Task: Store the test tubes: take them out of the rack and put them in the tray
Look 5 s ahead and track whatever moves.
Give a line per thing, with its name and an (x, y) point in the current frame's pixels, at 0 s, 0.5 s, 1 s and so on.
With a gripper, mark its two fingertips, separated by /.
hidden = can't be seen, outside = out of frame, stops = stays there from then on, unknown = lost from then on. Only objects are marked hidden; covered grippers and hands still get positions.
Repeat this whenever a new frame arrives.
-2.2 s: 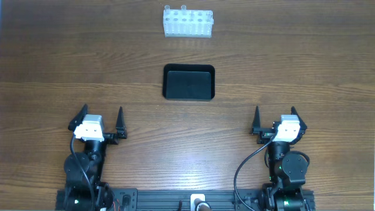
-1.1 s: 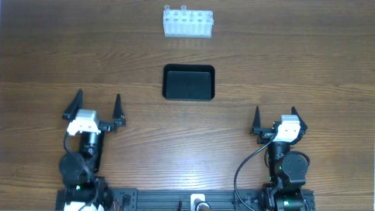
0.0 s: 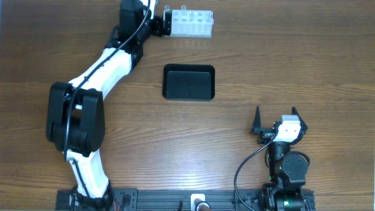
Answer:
clear test tube: (168, 16) (168, 16) (169, 16) hidden hidden hidden hidden hidden (171, 59) (170, 66) (169, 74)
left gripper: (134, 8)/(170, 11) (147, 6)/(178, 8) (158, 6)/(176, 7) (163, 7)/(173, 8) (165, 8)/(172, 8) (165, 8)/(172, 9) (166, 8)/(172, 9) outside (170, 52)/(175, 52) (169, 60)/(173, 60) (168, 67)/(173, 68)

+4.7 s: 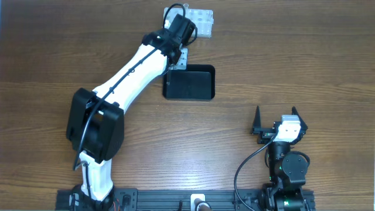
clear test tube: (169, 72) (170, 76) (171, 82) (174, 84) (176, 84) stops
left gripper: (168, 65)/(172, 66) (168, 69)/(173, 70) (169, 74)/(174, 74) (166, 66)/(179, 67) (159, 25)/(185, 28) (155, 13)/(184, 15) (154, 6)/(184, 7) (157, 8)/(186, 9) (160, 9)/(187, 10) (162, 9)/(189, 10) (164, 9)/(189, 12)

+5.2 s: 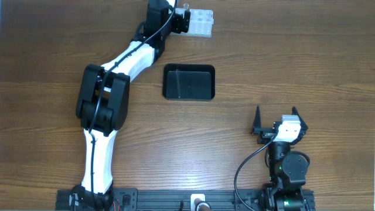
clear test tube: (185, 15) (187, 15) (187, 15) (186, 15) hidden hidden hidden hidden hidden hidden (187, 83)
left gripper: (165, 9)/(189, 11) (169, 8)/(190, 11) (172, 6)/(190, 9) (179, 6)/(188, 7) (180, 6)/(186, 7) (180, 6)/(186, 7) (181, 2)/(187, 3) outside outside outside (185, 74)/(190, 74)

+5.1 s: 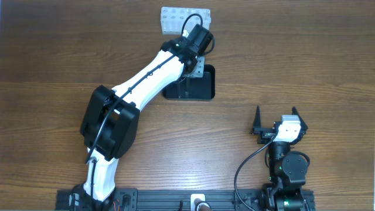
left gripper: (185, 74)/(190, 74) (181, 75)/(190, 76) (178, 76)/(190, 77) outside outside (78, 92)/(118, 97) (88, 100)/(124, 106) (91, 103)/(126, 108) stops
right gripper: (258, 106)/(294, 107) (258, 106)/(294, 107) (258, 106)/(294, 107) (258, 106)/(294, 107) (258, 106)/(294, 107) (258, 106)/(294, 107) (258, 106)/(294, 107) (258, 106)/(294, 107) (258, 106)/(294, 107) (257, 105)/(293, 105) (251, 84)/(288, 82)

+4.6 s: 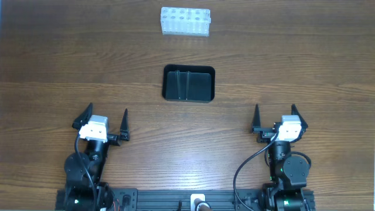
clear test tube: (191, 19) (191, 19) hidden hidden hidden hidden hidden hidden hidden hidden (190, 41)
right gripper: (257, 104)/(293, 104) (249, 79)/(287, 76) (221, 57)/(258, 53) (194, 35)/(230, 30) (166, 12)/(201, 8) (175, 13)/(198, 10) (184, 13)/(195, 12) (188, 13)/(194, 12) (189, 10)/(194, 9) outside (189, 33)/(194, 33)

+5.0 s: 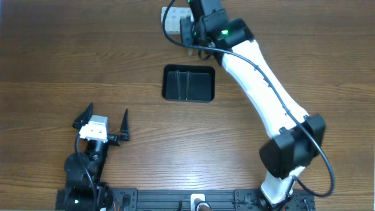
clear test tube: (179, 85) (179, 85) (179, 85) (178, 85) (171, 85) stops
clear test tube: (187, 86) (187, 86) (187, 86) (185, 86) (179, 86) (177, 86) stops
clear test tube: (190, 41) (184, 67) (181, 84) (185, 85) (195, 90) (197, 91) stops
right gripper: (189, 33)/(194, 33) (182, 59)/(187, 58) (179, 75)/(184, 75) (181, 77)/(187, 77) (182, 77)/(196, 77) (187, 49)/(209, 48) (191, 22)/(223, 20) (198, 11)/(226, 8) (204, 10)/(223, 8) (206, 11)/(214, 10) (206, 14)/(212, 13)

